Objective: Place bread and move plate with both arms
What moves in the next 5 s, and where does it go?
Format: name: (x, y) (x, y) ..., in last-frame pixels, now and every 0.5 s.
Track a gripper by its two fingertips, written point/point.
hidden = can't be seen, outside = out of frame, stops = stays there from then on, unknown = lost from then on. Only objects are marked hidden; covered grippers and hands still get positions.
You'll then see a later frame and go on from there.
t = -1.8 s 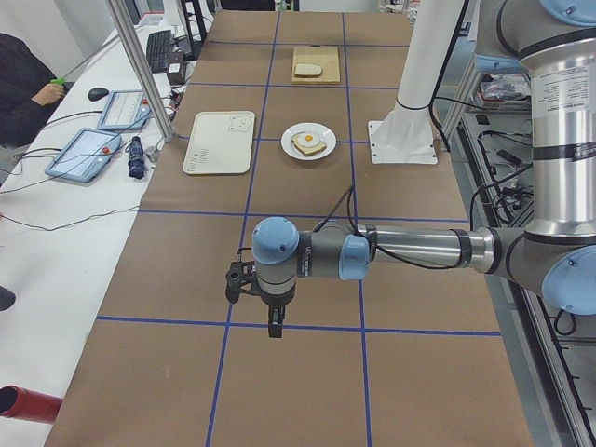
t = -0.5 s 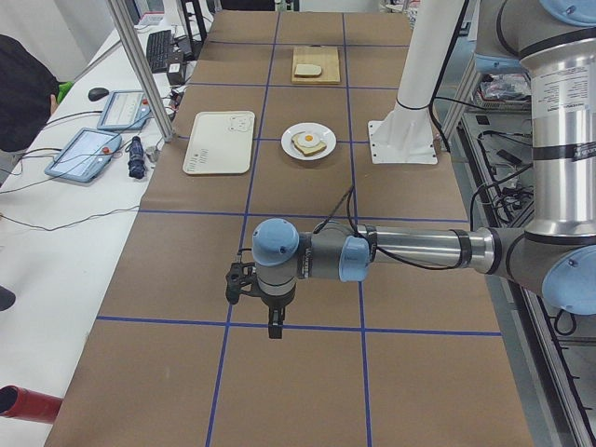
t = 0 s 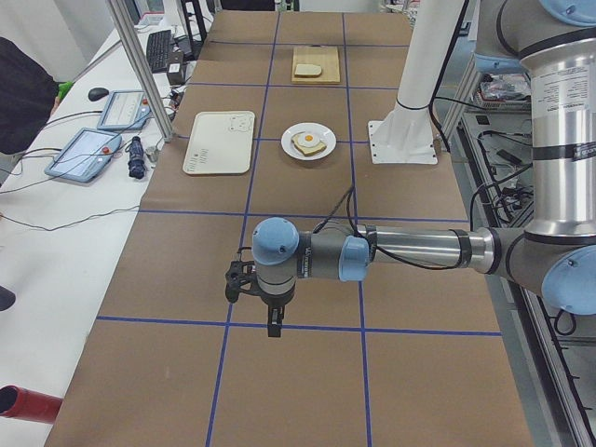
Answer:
robot's left gripper: (276, 330)/(280, 296) (268, 330)/(274, 296) (247, 320)/(256, 287) (240, 313)/(249, 281) (239, 289)/(240, 258) (240, 282)/(239, 252) stops
robot's right gripper: (290, 11)/(292, 3) (288, 10)/(290, 2) (285, 12)/(285, 5) (283, 17)/(283, 9) (281, 33)/(282, 26) (292, 51)/(294, 48) (302, 60)/(303, 58) (306, 66)/(307, 62) stops

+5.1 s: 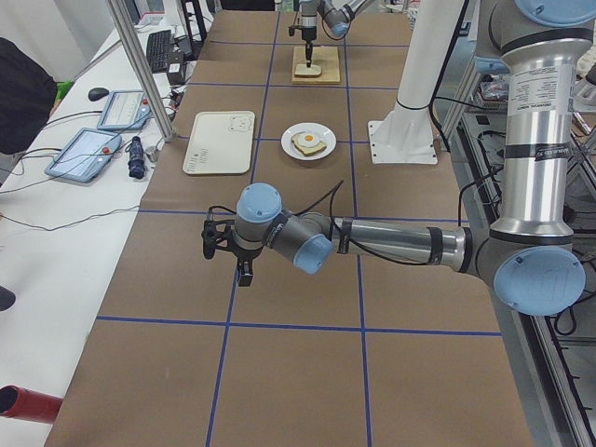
plain bread slice: (308, 70) (304, 67) (301, 64) (294, 71) (288, 80) (294, 98) (303, 117) (310, 133) stops
robot's left gripper: (241, 280)/(240, 249) (242, 280)/(241, 249) (239, 272)/(239, 242) (244, 231)/(241, 204) (250, 195)/(245, 170) (253, 178)/(246, 154) (253, 177)/(246, 153) (252, 178)/(246, 155) (260, 176)/(254, 154) (284, 160)/(279, 138) (296, 157)/(293, 136)
robot's right gripper: (310, 68)/(310, 66) (310, 67)/(310, 67) (305, 56)/(305, 56) (289, 51)/(289, 51) (289, 69)/(289, 69) (307, 107)/(307, 107) (314, 124)/(314, 124) (313, 127)/(313, 127) (306, 115)/(308, 115) (290, 85)/(295, 84) (280, 77)/(286, 73)

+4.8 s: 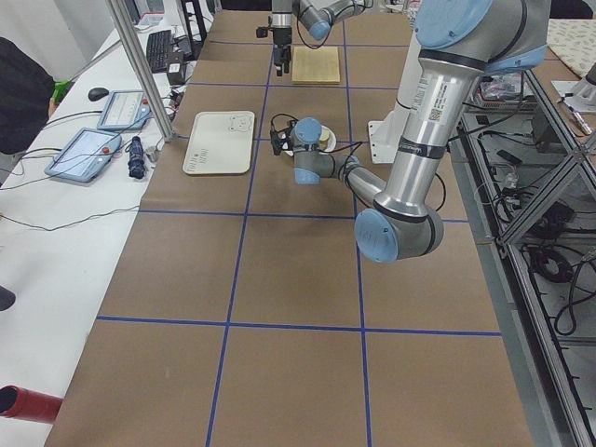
plain bread slice: (308, 136) (308, 136) (308, 136) (308, 136) (308, 136) (308, 136) (309, 133) (309, 127) (309, 121) (275, 113) (251, 118)
white round plate: (308, 142) (308, 142) (308, 142) (308, 142) (308, 142) (308, 142) (309, 138) (309, 131) (309, 125) (275, 119) (252, 125)
bread with fried egg: (309, 142) (309, 142) (309, 142) (309, 142) (309, 142) (309, 142) (310, 139) (310, 133) (310, 126) (276, 122) (253, 128)
robot's left gripper: (292, 155)/(288, 133) (300, 161)/(296, 140) (305, 162)/(302, 144) (308, 165)/(306, 149) (311, 164)/(309, 149) (315, 162)/(313, 148) (315, 158)/(314, 151) (316, 148)/(315, 147) (318, 133)/(317, 132) (296, 121)/(296, 120) (260, 143)/(259, 143)
robot's right gripper: (281, 78)/(288, 75) (280, 76)/(286, 73) (280, 76)/(285, 72) (280, 76)/(285, 72) (281, 77)/(286, 73) (281, 77)/(286, 73) (281, 76)/(287, 72) (281, 75)/(286, 71) (279, 72)/(284, 68) (278, 69)/(282, 65) (278, 66)/(282, 62)

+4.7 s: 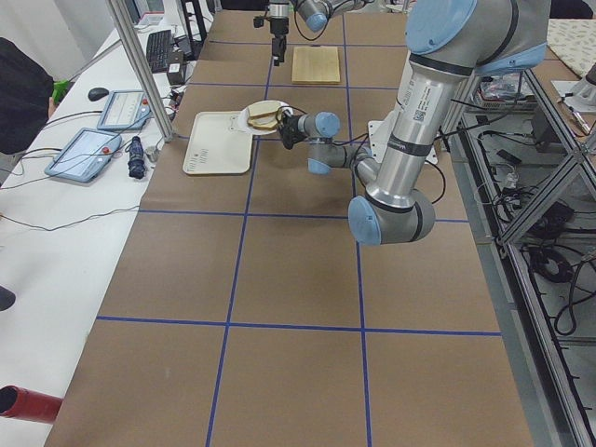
plain bread slice: (264, 110) (244, 121) (225, 133) (211, 141) stops
white round plate: (264, 117) (246, 129) (229, 141) (215, 150) stops
bread with fried egg: (265, 120) (247, 131) (229, 143) (216, 151) stops
robot's left gripper: (284, 125)/(284, 124) (248, 147)/(248, 146) (236, 153)/(236, 153) (237, 151)/(236, 150) (247, 155)/(242, 149) (260, 169)/(249, 150) (245, 195)/(236, 172) (240, 258)/(244, 231) (242, 318)/(255, 287) (261, 348)/(272, 314) (264, 350)/(270, 314)
robot's right gripper: (277, 67)/(282, 64) (277, 65)/(282, 62) (277, 65)/(282, 62) (277, 65)/(282, 61) (276, 64)/(281, 61) (276, 61)/(279, 57) (274, 49)/(276, 42) (274, 26)/(272, 16) (284, 7)/outside (289, 5)/outside (295, 6)/outside

